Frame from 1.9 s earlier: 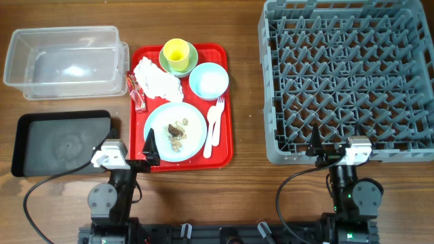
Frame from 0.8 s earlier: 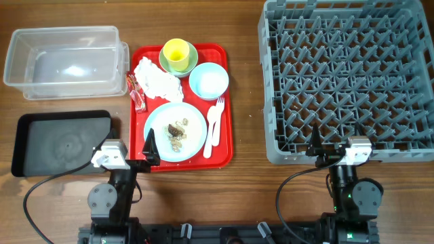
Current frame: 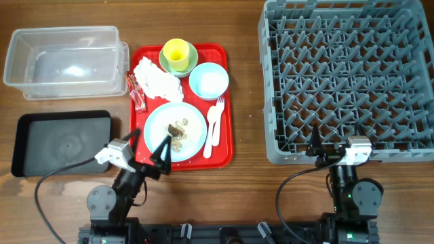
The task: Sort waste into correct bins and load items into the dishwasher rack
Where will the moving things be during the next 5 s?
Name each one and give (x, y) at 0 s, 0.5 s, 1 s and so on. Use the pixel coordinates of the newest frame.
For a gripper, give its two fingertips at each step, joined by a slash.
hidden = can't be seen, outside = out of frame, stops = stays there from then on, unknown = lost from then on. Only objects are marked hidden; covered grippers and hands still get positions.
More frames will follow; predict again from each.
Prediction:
robot's left gripper: (141, 129)/(169, 136) (148, 124)/(173, 130) (140, 122)/(169, 121) (130, 121)/(160, 104) (133, 105)/(164, 87) (153, 96)/(165, 90) (160, 97)/(172, 91) (169, 95)/(171, 94) (167, 89)/(167, 89) (93, 50)/(93, 50) (69, 60)/(81, 38)

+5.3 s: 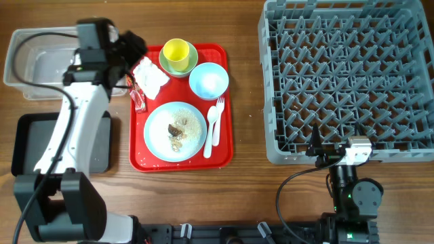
white paper napkin: (151, 77) (151, 77) (151, 77) (150, 76) (148, 74) (136, 56) (114, 39) (99, 57) (92, 69) hidden hidden
robot's left gripper: (126, 59)/(142, 42) (135, 86)/(157, 75) (132, 88)/(153, 78) (137, 82)/(154, 75) (146, 80)/(148, 79) (137, 55)/(137, 55) (64, 41)/(64, 41) (79, 56)/(91, 28) (47, 61)/(56, 29) (86, 57)/(100, 35) (133, 93)/(153, 84)

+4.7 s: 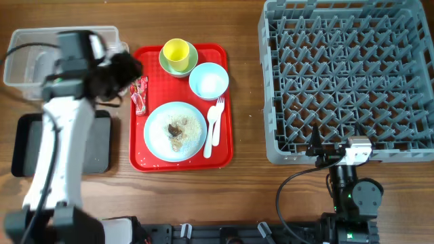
red snack wrapper: (138, 94) (138, 94) (138, 94) (143, 94) hidden (79, 58) (73, 68) (69, 74) stops
robot's left gripper: (122, 81)/(141, 66) (135, 96)/(151, 90) (139, 102)/(155, 99) (148, 100)/(150, 99) (143, 62)/(143, 62) (66, 50)/(71, 39) (64, 61)/(74, 35) (130, 106)/(152, 89) (162, 131)/(180, 117) (194, 139)/(208, 135) (199, 139)/(209, 137)

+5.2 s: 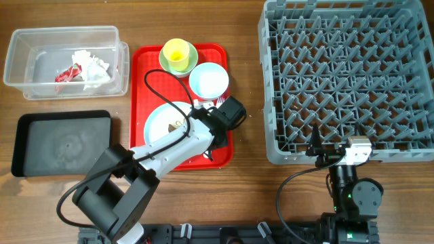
light blue plate: (176, 131) (174, 131) (171, 131) (169, 131) (168, 130) (165, 133) (163, 134) (162, 132) (158, 128) (146, 119) (112, 108)
rice and food scraps: (180, 131) (179, 131) (176, 131) hidden hidden hidden hidden hidden hidden (149, 122) (129, 113)
robot's left gripper: (201, 140)/(210, 139) (200, 140)/(208, 139) (199, 138)/(207, 137) (194, 126)/(202, 124) (195, 126)/(201, 125) (196, 127)/(199, 127) (192, 127)/(192, 127) (189, 120)/(189, 120) (185, 117)/(185, 117) (181, 104)/(181, 104) (138, 91)/(138, 91)

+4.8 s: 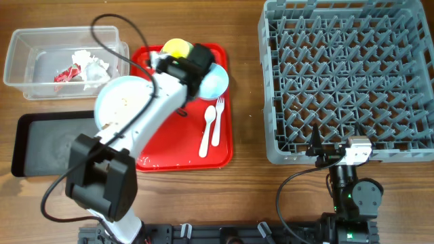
light blue plate: (128, 108) (82, 108) (68, 121) (58, 118) (57, 114) (57, 115) (68, 117) (125, 126) (150, 129) (165, 131) (165, 131)
rice and food scraps: (129, 113) hidden (72, 141) (68, 149) stops
robot's left gripper: (157, 95)/(157, 95) (102, 84)/(102, 84) (70, 93)/(70, 93) (40, 91)/(40, 91) (42, 88)/(42, 88) (39, 90)/(39, 90) (50, 93)/(50, 93) (129, 97)/(129, 97) (190, 107)/(190, 107) (164, 121)/(184, 111) (35, 116)/(51, 75)

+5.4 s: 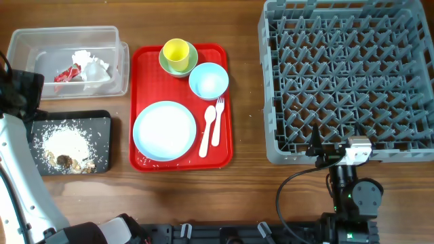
light blue plate: (165, 131) (165, 131) (165, 131) (165, 131) (165, 131) (165, 131) (165, 131) (164, 129) (214, 71) (266, 30) (288, 33)
robot's right gripper: (316, 124)/(355, 123) (308, 124)/(342, 117) (343, 119)/(344, 108) (244, 48)/(266, 43) (166, 115)/(194, 95) (181, 119)/(196, 114) (188, 119)/(198, 116) (193, 120)/(193, 120) (210, 70)/(210, 70) (326, 24)/(326, 24) (323, 30)/(324, 30)

